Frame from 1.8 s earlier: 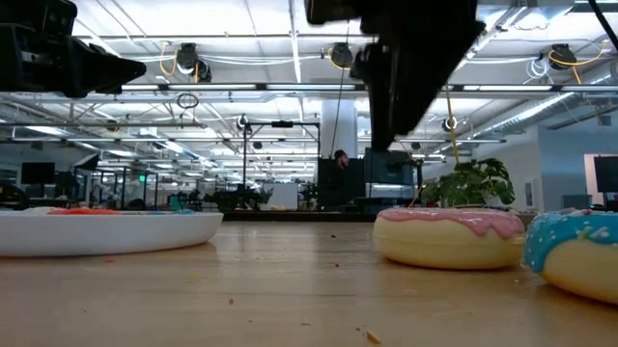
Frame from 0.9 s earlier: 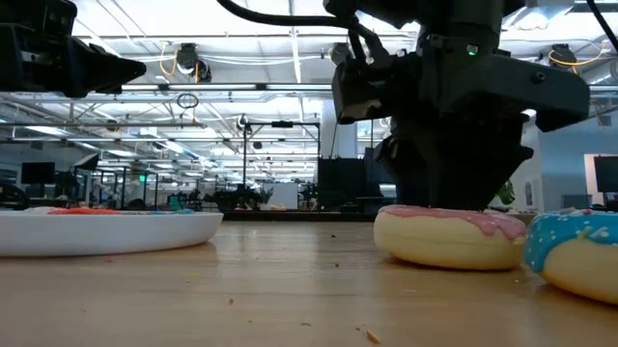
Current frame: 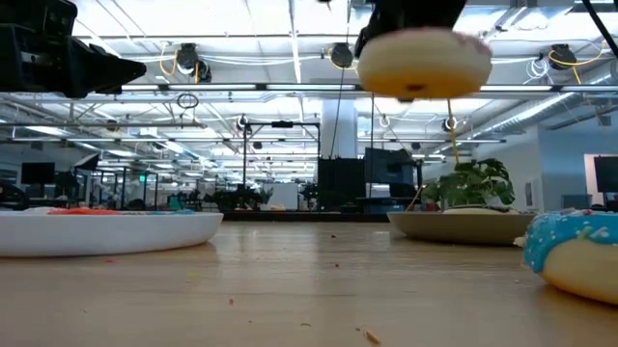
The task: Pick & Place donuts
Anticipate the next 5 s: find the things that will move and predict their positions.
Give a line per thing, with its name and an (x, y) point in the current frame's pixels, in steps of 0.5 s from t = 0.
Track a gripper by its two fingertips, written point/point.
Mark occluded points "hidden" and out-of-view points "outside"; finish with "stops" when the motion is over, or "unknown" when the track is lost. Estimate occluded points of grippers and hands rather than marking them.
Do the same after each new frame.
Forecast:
pink frosted donut: (424, 64) (426, 65) (429, 67) (437, 102) (448, 159) (457, 205) (451, 206) (445, 207) stops
robot's right gripper: (413, 95)/(410, 98) (450, 7)/(449, 9) (438, 35)/(438, 36) (430, 148)/(430, 149) (435, 204)/(435, 204) (438, 214)/(437, 215) (435, 203)/(436, 206) (437, 198)/(435, 202) (425, 145)/(427, 159) (450, 30)/(438, 69) (480, 18)/(471, 33)

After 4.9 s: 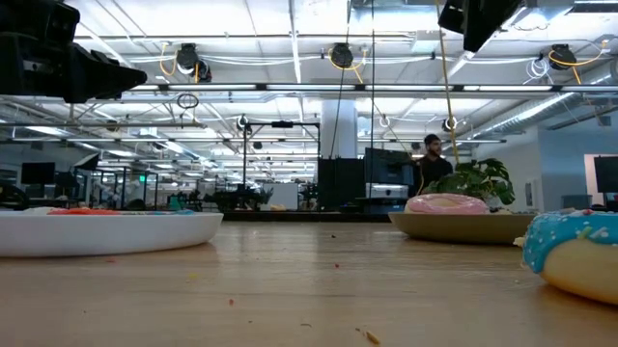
blue frosted donut: (610, 257) (610, 257) (610, 257) (610, 257) (610, 257) (610, 257) (604, 249) (544, 51) hidden (478, 13) (514, 43)
robot's right gripper: (479, 19)/(467, 38) (491, 27)/(490, 29) outside (522, 18)/(516, 25) (585, 96)/(506, 130) (611, 243)/(523, 234) (613, 277)/(550, 265) (513, 84)/(508, 88) outside (490, 35)/(488, 36) (496, 49)/(495, 50)

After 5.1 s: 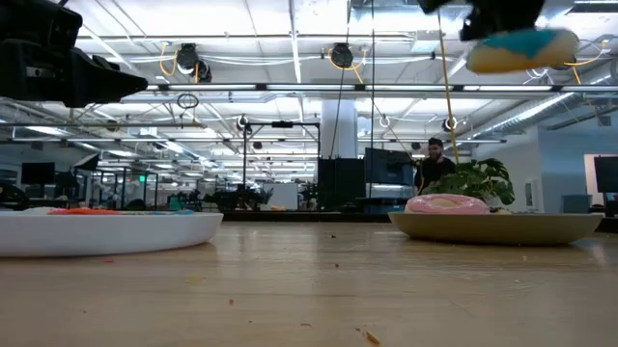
blue frosted donut: (522, 51) (547, 153) (544, 178) (540, 202) (540, 208) stops
robot's left gripper: (148, 82)/(146, 82) (148, 82)/(147, 82) (148, 82)/(147, 81) (148, 82)/(147, 82) (148, 82)/(147, 82) (148, 81)/(147, 81) (151, 44)/(150, 44) (157, 65)/(157, 65) (156, 96)/(156, 96) stops
robot's right gripper: (508, 60)/(507, 61) (530, 148)/(529, 148) (515, 192)/(514, 192) (519, 196)/(516, 197) (528, 191)/(524, 195) (479, 120)/(473, 127) (452, 21)/(450, 23) (490, 34)/(490, 35) (491, 64)/(491, 64) (493, 75)/(493, 75) (493, 74)/(493, 74)

